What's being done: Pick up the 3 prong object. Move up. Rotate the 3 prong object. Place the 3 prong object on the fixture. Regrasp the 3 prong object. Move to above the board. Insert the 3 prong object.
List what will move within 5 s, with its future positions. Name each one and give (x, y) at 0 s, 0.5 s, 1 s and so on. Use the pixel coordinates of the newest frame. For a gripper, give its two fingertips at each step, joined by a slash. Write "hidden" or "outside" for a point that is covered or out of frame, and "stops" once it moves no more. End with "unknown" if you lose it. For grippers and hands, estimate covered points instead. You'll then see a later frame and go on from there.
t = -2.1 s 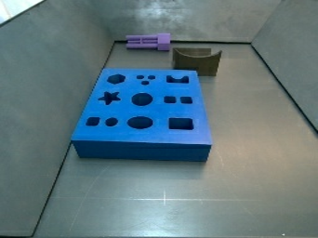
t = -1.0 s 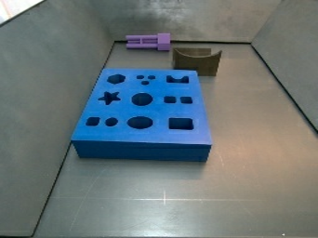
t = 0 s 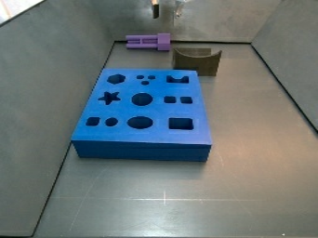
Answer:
purple 3 prong object: (149, 42) (149, 42) (149, 42) (149, 42) (149, 43) (148, 43) (147, 44) (146, 44) (146, 44) (145, 33) (133, 23)
gripper: (176, 25)/(158, 19) (175, 29)/(162, 22) (171, 33)/(165, 24) (172, 46)/(171, 36) (164, 50)/(166, 41) (165, 55)/(167, 45) (166, 54)/(167, 48) (165, 53)/(166, 49) (165, 54)/(166, 50) (166, 42)/(167, 37) (155, 34)/(157, 30)

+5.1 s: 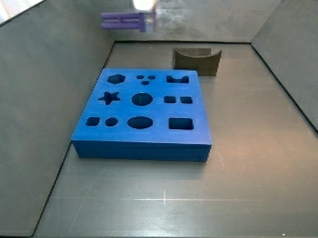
purple 3 prong object: (130, 21) (123, 20) (130, 18) (137, 18) (141, 17) (142, 22) (143, 34) (143, 46) (144, 49) stops
gripper: (150, 32)/(152, 28) (141, 32)/(146, 27) (139, 31)/(148, 28) (138, 31)/(149, 28) (137, 30)/(150, 29) (137, 30)/(150, 30) (137, 46)/(149, 46) (138, 60)/(150, 60) (131, 55)/(158, 53) (130, 37)/(158, 36) (129, 31)/(157, 28)

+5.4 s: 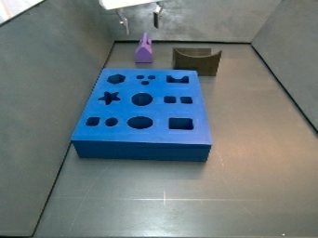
gripper: (131, 34)/(156, 28) (133, 36)/(152, 27) (138, 36)/(149, 27) (143, 37)/(144, 27) (148, 36)/(139, 27) (152, 35)/(135, 28) (156, 33)/(132, 29) (157, 32)/(130, 31) (157, 33)/(129, 34) (156, 48)/(130, 49) (156, 61)/(131, 61)

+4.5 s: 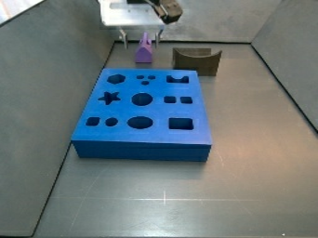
purple 3 prong object: (144, 49) (144, 49) (144, 42) (143, 26) (143, 13) hidden hidden hidden hidden (195, 1) (199, 6)
gripper: (156, 48)/(130, 49) (156, 61)/(131, 61) (150, 54)/(138, 55) (150, 39)/(138, 40) (150, 21)/(137, 21) (150, 0)/(136, 1) outside outside outside (202, 10)/(186, 12) (214, 11)/(197, 11)

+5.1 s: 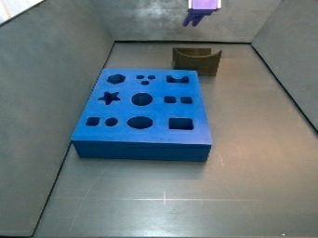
purple 3 prong object: (200, 7) (200, 11) (198, 29) (198, 36) (198, 41) (199, 44) (199, 48) stops
gripper: (213, 11)/(197, 11) (214, 10)/(197, 10) (210, 30)/(194, 30) (209, 42)/(194, 41) (209, 42)/(194, 42) (222, 30)/(187, 29) outside outside outside outside outside

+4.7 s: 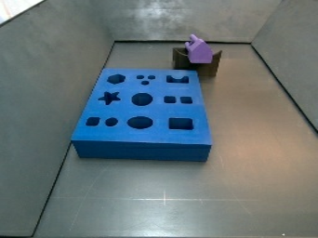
gripper: outside outside outside outside outside outside outside outside outside outside (220, 12)/(185, 11)

